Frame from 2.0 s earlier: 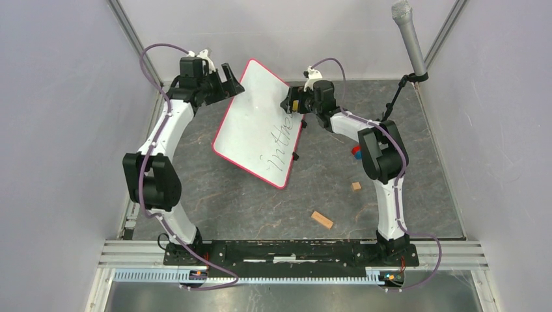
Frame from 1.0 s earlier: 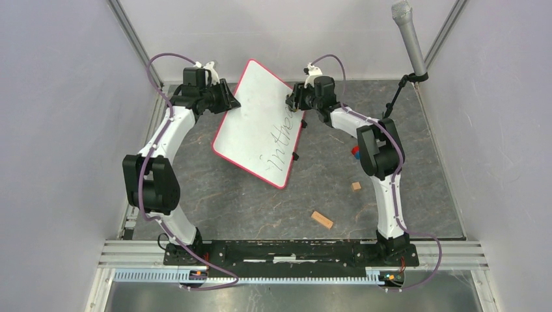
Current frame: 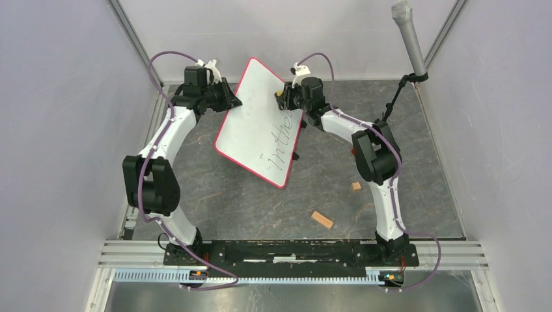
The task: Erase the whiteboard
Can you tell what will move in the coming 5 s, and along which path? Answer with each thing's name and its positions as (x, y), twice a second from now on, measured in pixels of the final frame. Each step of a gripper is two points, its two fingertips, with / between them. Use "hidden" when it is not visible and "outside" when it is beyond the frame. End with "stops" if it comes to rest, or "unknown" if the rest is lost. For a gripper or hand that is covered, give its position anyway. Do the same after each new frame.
yellow bone-shaped eraser: (280, 99) (303, 107) (276, 97) (269, 102) (264, 108) (280, 113) (281, 117) (285, 123) (294, 127) (287, 133) (286, 138)
robot's right gripper: (279, 99)/(284, 97) (300, 104)/(305, 105) (275, 97)/(280, 96) (291, 100)/(295, 100) (271, 108)/(276, 107) (278, 110)/(283, 109) (286, 115)/(291, 115) (268, 119)/(273, 118) (291, 126)/(296, 127) (258, 127)/(264, 126) (283, 136)/(288, 137)

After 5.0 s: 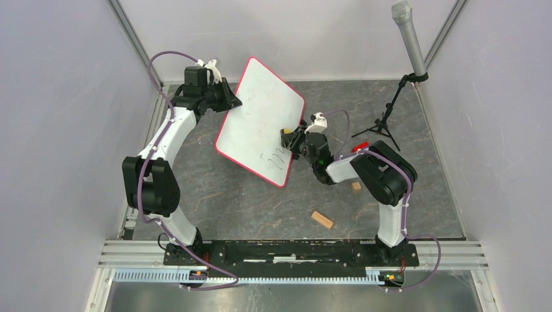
yellow bone-shaped eraser: (286, 138) (257, 144) (284, 151) (264, 156) (283, 162) (264, 141) (289, 142) (264, 120) (298, 123) (286, 112) (290, 111)
robot's right gripper: (283, 136)/(287, 137) (255, 141)/(260, 140) (281, 149)/(286, 149) (257, 151)/(262, 150) (283, 164)/(288, 164) (253, 137)/(258, 136) (286, 140)/(291, 141) (258, 118)/(264, 117) (295, 122)/(299, 123) (283, 108)/(287, 108) (291, 111)/(295, 112)

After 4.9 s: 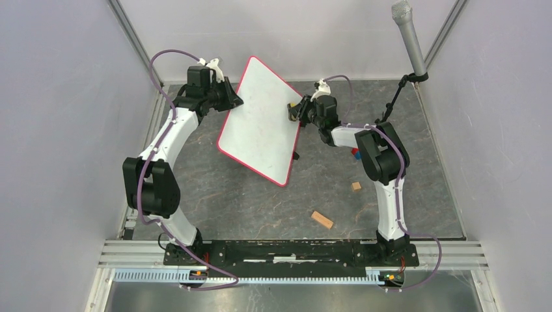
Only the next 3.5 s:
yellow bone-shaped eraser: (293, 111) (267, 109) (288, 123) (254, 111) (263, 126) (296, 152) (326, 175) (329, 177)
robot's left gripper: (240, 103)/(243, 102) (240, 103)/(243, 102) (241, 103)/(243, 102) (240, 103)/(243, 102) (240, 103)/(243, 102) (239, 108)/(251, 105) (229, 104)/(249, 100) (219, 94)/(244, 98)
robot's right gripper: (290, 110)/(295, 110) (264, 109)/(269, 107) (294, 127)/(299, 127) (242, 106)/(246, 104) (260, 126)/(264, 124) (297, 150)/(302, 148) (318, 174)/(334, 170) (330, 161)/(354, 151)

